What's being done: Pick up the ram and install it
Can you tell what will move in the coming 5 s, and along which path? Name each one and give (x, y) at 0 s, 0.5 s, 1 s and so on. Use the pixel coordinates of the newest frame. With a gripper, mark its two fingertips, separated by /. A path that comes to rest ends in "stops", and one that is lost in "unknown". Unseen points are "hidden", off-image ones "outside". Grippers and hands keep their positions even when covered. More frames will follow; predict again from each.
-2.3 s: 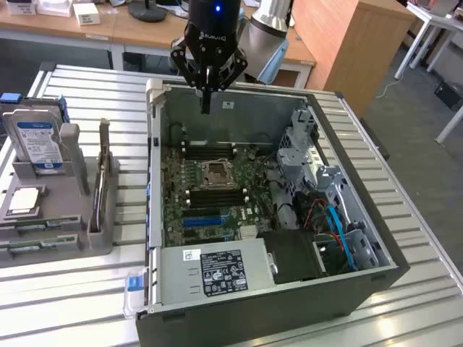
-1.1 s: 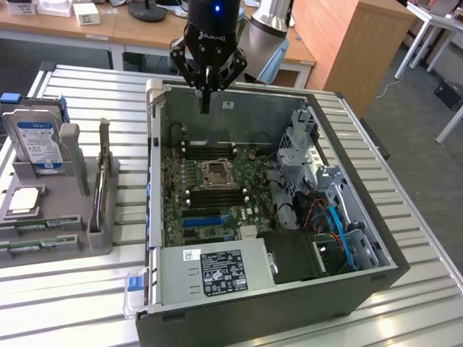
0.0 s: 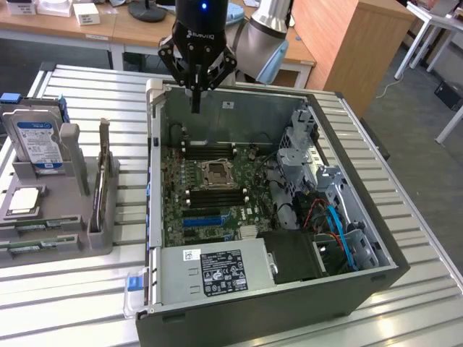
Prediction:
black Robotiq gripper: (193, 113)/(198, 113) (186, 113)/(190, 113) (177, 112)/(182, 112) (167, 112)/(172, 112) (158, 111)/(163, 111) (148, 111)/(152, 111) (135, 111)/(140, 111) (122, 110)/(127, 110) (112, 110)/(118, 110) (101, 110)/(107, 110) (90, 109)/(95, 109)

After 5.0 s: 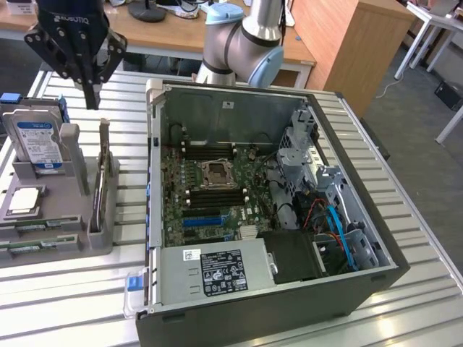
black Robotiq gripper: (90, 109)/(95, 109) (78, 109)/(84, 109) (65, 108)/(71, 108) (53, 108)/(59, 108) (43, 108)/(49, 108) (31, 108)/(37, 108) (21, 107)/(27, 107) (11, 107)/(17, 107) (5, 107)/(12, 107) stops

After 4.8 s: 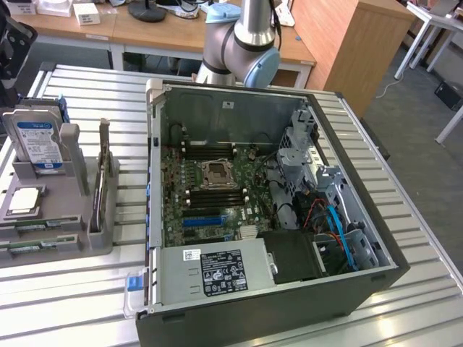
black Robotiq gripper: (4, 107)/(11, 107) (3, 110)/(9, 110) (1, 113)/(8, 113) (0, 117)/(6, 117) stops

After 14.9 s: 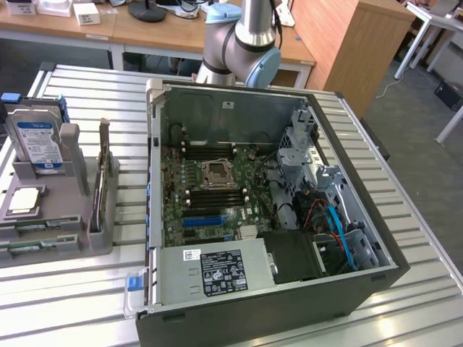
black Robotiq gripper: (0, 124)/(3, 117) (0, 124)/(3, 117) (0, 124)/(3, 117) (0, 127)/(4, 117) (0, 129)/(5, 118) (1, 131)/(6, 118) (1, 134)/(7, 119) (1, 135)/(7, 121) (2, 137)/(8, 123) (3, 138)/(9, 125) (4, 140)/(10, 127)

